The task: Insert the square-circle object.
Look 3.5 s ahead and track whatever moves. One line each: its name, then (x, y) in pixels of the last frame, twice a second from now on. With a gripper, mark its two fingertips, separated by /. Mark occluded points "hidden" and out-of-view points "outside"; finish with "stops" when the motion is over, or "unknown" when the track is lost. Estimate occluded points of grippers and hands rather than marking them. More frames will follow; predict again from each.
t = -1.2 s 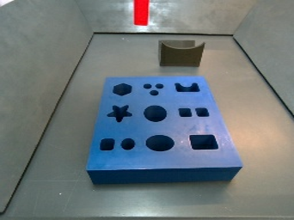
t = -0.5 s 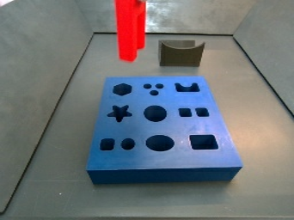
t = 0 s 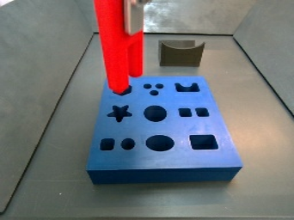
red square-circle peg: (120, 39) (121, 56) (122, 72) (117, 93) (112, 114) (115, 120) (116, 120) (115, 130)
gripper: (137, 29)/(109, 20) (130, 53)/(113, 39) (123, 74)/(118, 57) (112, 105)/(116, 85) (103, 123)/(109, 103) (109, 126)/(114, 106) (109, 124)/(114, 105) (109, 133)/(113, 113)

